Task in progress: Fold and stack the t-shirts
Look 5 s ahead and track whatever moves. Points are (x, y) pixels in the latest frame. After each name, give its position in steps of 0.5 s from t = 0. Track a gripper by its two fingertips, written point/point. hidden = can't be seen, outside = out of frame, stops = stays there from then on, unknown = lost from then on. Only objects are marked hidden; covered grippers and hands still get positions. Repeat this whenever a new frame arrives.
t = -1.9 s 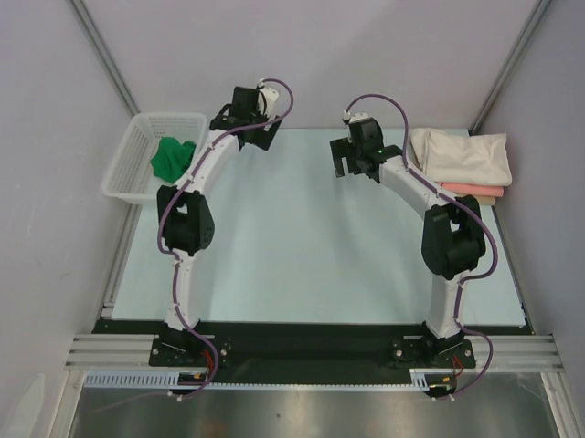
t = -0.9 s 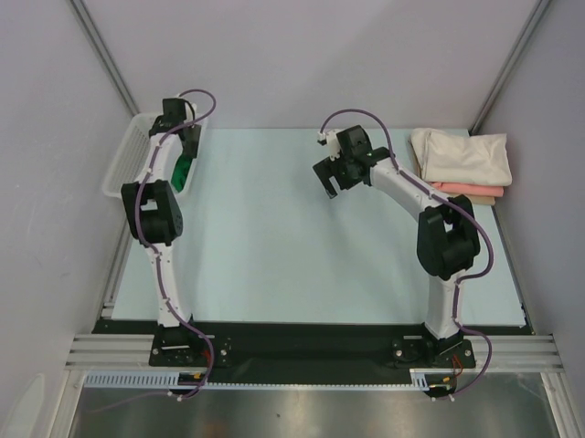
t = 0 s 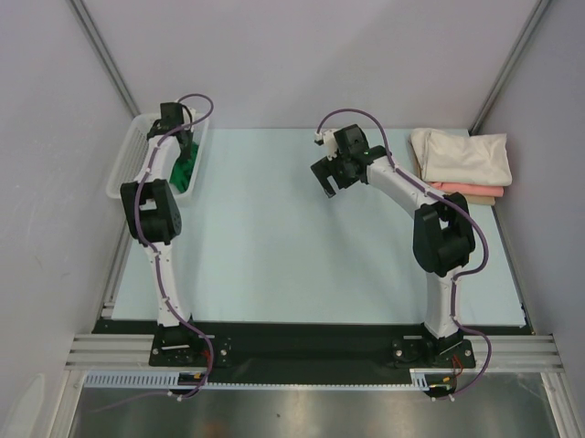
green t-shirt: (175, 165) (174, 163) (189, 141) (258, 113) (305, 157) (316, 231) (316, 234) (316, 234) (318, 233) (323, 228) (340, 226)
robot's left gripper: (180, 159)/(181, 159) (181, 154)/(181, 154) (197, 133)/(197, 133) (226, 79)/(226, 79) (269, 115)/(300, 134) (242, 158)/(271, 174) (238, 156)/(268, 172) (241, 159)/(270, 175) (241, 159)/(270, 175) (233, 156)/(260, 173) (252, 163)/(272, 180)
robot's right gripper: (326, 192)/(349, 177) (326, 190)/(349, 174) (328, 187)/(349, 169) (336, 169)/(362, 149) (379, 190)/(408, 169) (355, 268)/(360, 243) (356, 267)/(357, 250) (363, 258)/(364, 245) (365, 245)/(365, 245) (352, 167)/(352, 167) (362, 137)/(362, 137)

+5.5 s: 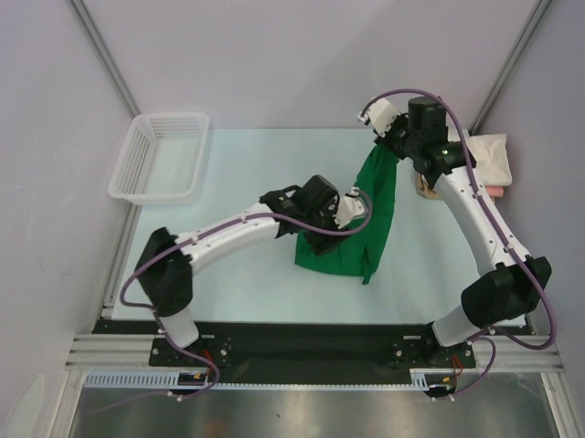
green t-shirt: (356, 224) (368, 221) (368, 222) (353, 238) (348, 236) (344, 235) (340, 234) (336, 233) (333, 233) stops
robot's left gripper: (323, 233)/(332, 250) (344, 255)/(352, 271) (337, 261)/(337, 261) (274, 214)/(275, 216) (260, 168)/(270, 180) (277, 243)/(285, 256) (276, 259)/(282, 269) (265, 240)/(265, 240) (232, 225)/(232, 225) (209, 213)/(222, 221) (228, 231)/(237, 242)
robot's right gripper: (391, 136)/(391, 136) (403, 139)/(403, 139) (408, 145)/(408, 145) (434, 189)/(434, 189) (394, 190)/(394, 190) (398, 180)/(398, 180) (401, 179)/(401, 179) (401, 183)/(401, 183) stops

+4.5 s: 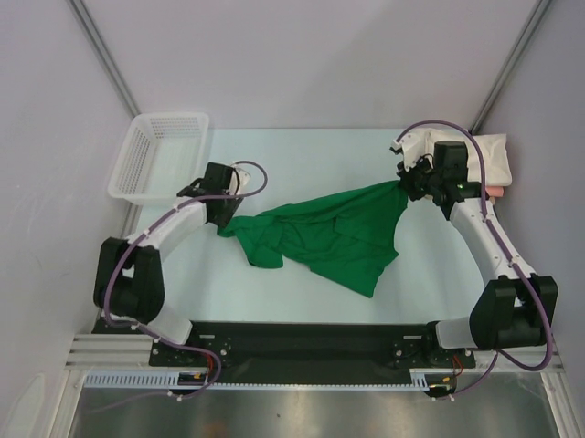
robot's left gripper: (209, 213)/(222, 221) (228, 231)/(237, 242) (225, 225)/(232, 235) (225, 220)/(231, 228) (224, 217)/(232, 228) (225, 222)/(230, 229) (227, 224)/(227, 224) (219, 204)/(219, 204) (220, 194)/(220, 194) (225, 196)/(225, 196) (226, 193)/(226, 193)
robot's right gripper: (401, 183)/(401, 183) (401, 186)/(401, 186) (403, 190)/(403, 190) (403, 191)/(403, 191) (404, 191)/(404, 191) (406, 192)/(406, 192) (406, 192)/(406, 192) (413, 193)/(413, 193) (410, 196)/(419, 184) (388, 250)/(391, 239) (385, 251)/(388, 239)

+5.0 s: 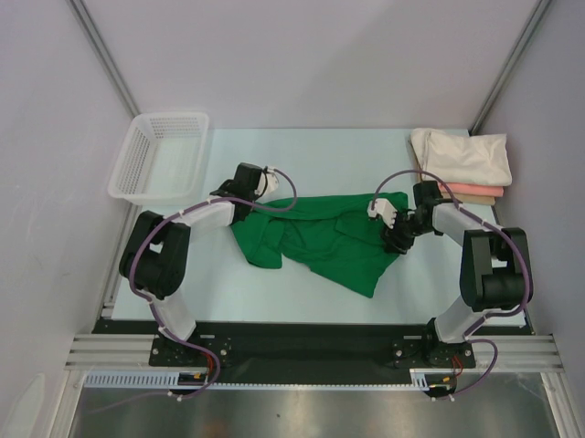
green t-shirt: (324, 234) (324, 234) (324, 234) (324, 232) (330, 217) (343, 192) (331, 194) (319, 196) (317, 195) (324, 220) (330, 244)
robot's left gripper: (226, 193)/(226, 193) (228, 195)/(228, 195) (227, 196)/(227, 196) (224, 193)/(224, 193) (220, 156)/(220, 156) (175, 138)/(175, 138) (77, 120)/(77, 120) (129, 110)/(129, 110) (156, 82)/(156, 82) (114, 104)/(114, 104) (97, 104)/(97, 104)
robot's right gripper: (385, 250)/(388, 239) (387, 245)/(389, 234) (384, 243)/(385, 239) (391, 197)/(391, 197) (421, 152)/(421, 152) (515, 109)/(515, 109) outside (531, 90)/(531, 90) (485, 77)/(485, 77) (532, 86)/(532, 86) (583, 83)/(583, 83)

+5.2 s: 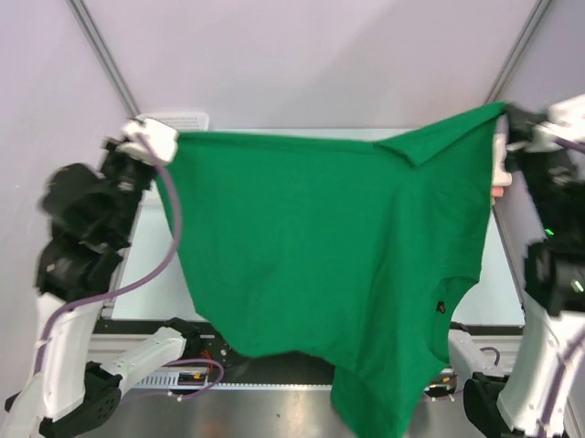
green t-shirt: (333, 252) (327, 258) (320, 248) (315, 238) (313, 227) (314, 222) (314, 223) (314, 226) (314, 234) (315, 240) (315, 243)
robot's left gripper: (144, 131)/(144, 131) (213, 206)/(213, 206) (218, 188)/(218, 188) (221, 167)/(221, 167) (223, 156)/(223, 156) (222, 153)/(222, 153) (219, 151)/(219, 151) (216, 162)/(216, 162) (217, 166)/(217, 166) (216, 189)/(216, 189) (210, 217)/(216, 223)
robot's right gripper: (507, 102)/(507, 102) (407, 182)/(407, 182) (392, 163)/(392, 163) (379, 137)/(379, 137) (382, 132)/(382, 132) (375, 131)/(375, 131) (391, 127)/(391, 127) (386, 160)/(386, 160) (395, 170)/(395, 170) (398, 196)/(398, 196) (388, 230)/(393, 226)

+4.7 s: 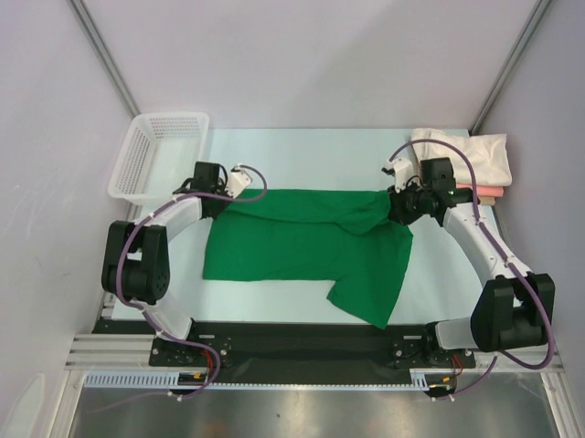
robot's left gripper: (215, 208)/(215, 208) (207, 206)/(218, 216) (226, 205)/(234, 211) (230, 210)/(237, 215) (230, 210)/(237, 214) (230, 210)/(238, 214) (231, 210)/(238, 214) (232, 210)/(239, 214) (232, 210)/(239, 214) (233, 206)/(239, 210) (233, 195)/(240, 200)
robot's right gripper: (390, 217)/(390, 217) (386, 229)/(395, 221) (363, 228)/(368, 221) (344, 235)/(346, 231) (342, 238)/(344, 234) (349, 233)/(352, 228) (350, 235)/(353, 230) (355, 232)/(355, 232) (346, 242)/(346, 240) (349, 217)/(352, 213) (384, 204)/(388, 202)

